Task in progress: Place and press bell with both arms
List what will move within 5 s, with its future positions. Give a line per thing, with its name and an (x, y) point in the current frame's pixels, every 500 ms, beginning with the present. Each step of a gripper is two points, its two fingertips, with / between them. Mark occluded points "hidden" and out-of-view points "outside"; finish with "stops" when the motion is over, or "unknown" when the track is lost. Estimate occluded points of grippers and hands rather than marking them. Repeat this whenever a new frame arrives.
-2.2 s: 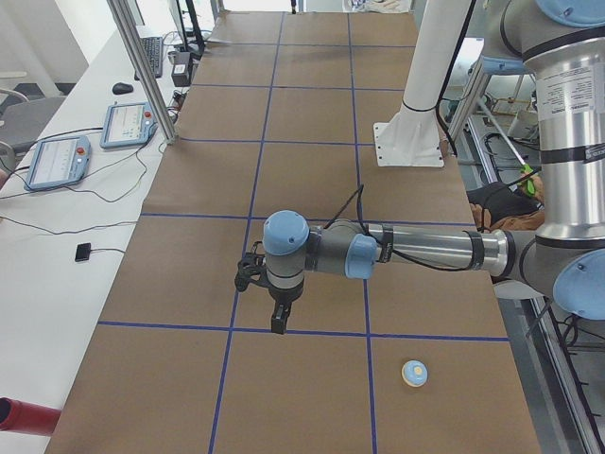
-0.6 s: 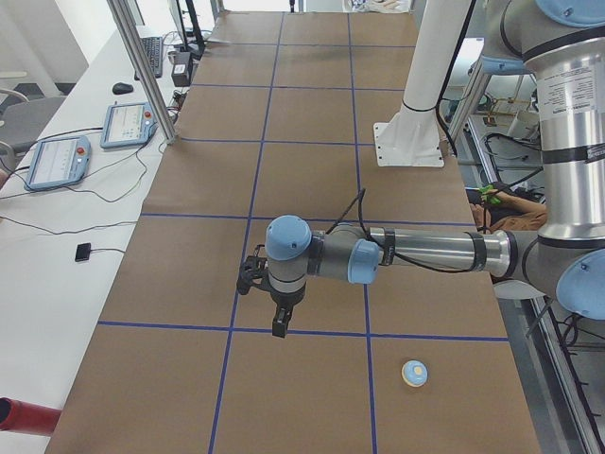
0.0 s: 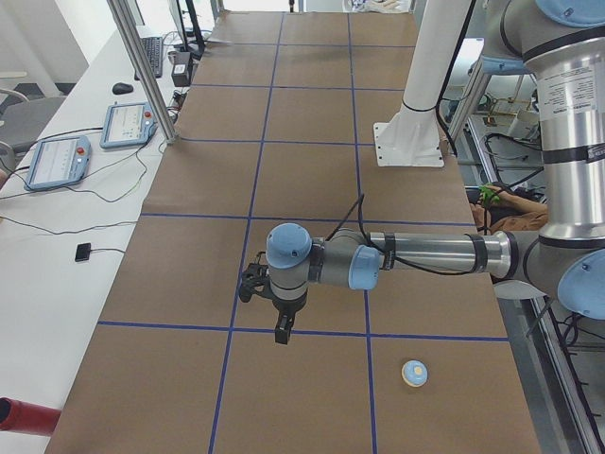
small blue and white bell: (414, 374) (414, 374) (414, 374) (414, 374) (414, 374) (414, 374) (414, 374) (413, 370) (410, 363) (408, 356) (363, 295)
robot's left gripper: (286, 339)/(295, 307) (316, 357)/(322, 324) (358, 374)/(362, 341) (382, 377)/(383, 345) (404, 387)/(402, 353) (405, 383)/(406, 350) (410, 387)/(411, 354) (412, 388)/(412, 356) (413, 386)/(414, 359) (408, 373)/(409, 351) (368, 311)/(370, 290)

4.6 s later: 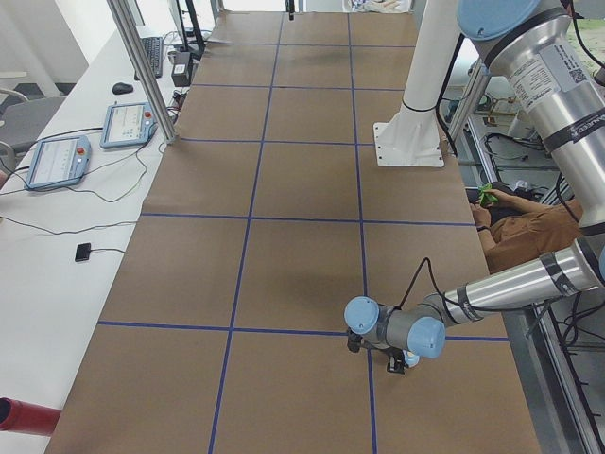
small blue and white bell: (407, 355) (352, 280) (327, 224) (305, 171) (293, 138) (295, 139) (298, 139) hidden hidden hidden hidden
robot's left gripper: (404, 365)/(406, 342) (354, 294)/(356, 274) (295, 216)/(299, 201) (286, 163)/(290, 151) (290, 140)/(292, 129) (297, 144)/(298, 134) (298, 145)/(300, 135) (298, 144)/(300, 134) (284, 136)/(287, 121) (268, 155)/(272, 137) (256, 195)/(263, 175)
robot's right gripper: (293, 22)/(289, 14) (292, 22)/(289, 14) (290, 21)/(287, 13) (290, 20)/(286, 13) (291, 21)/(287, 14) (292, 23)/(288, 15) (292, 23)/(288, 16) (292, 25)/(287, 18) (283, 33)/(280, 26) (276, 62)/(277, 54) (289, 103)/(289, 102)

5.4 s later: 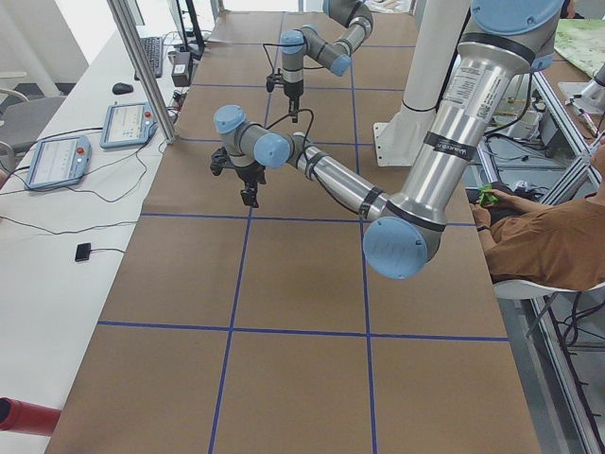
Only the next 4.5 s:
robot's left gripper: (256, 207)/(263, 185) (258, 209)/(265, 187) (258, 208)/(265, 186) (258, 206)/(265, 185) (255, 216)/(265, 194) (249, 251)/(263, 226) (246, 290)/(264, 264) (253, 316)/(269, 287) (261, 324)/(275, 294) (261, 324)/(275, 293)
robot's right gripper: (296, 123)/(296, 123) (300, 133)/(300, 133) (300, 136)/(300, 136) (295, 129)/(295, 129) (285, 87)/(285, 87) (280, 49)/(281, 42) (284, 23)/(283, 14) (288, 15)/(287, 7) stops

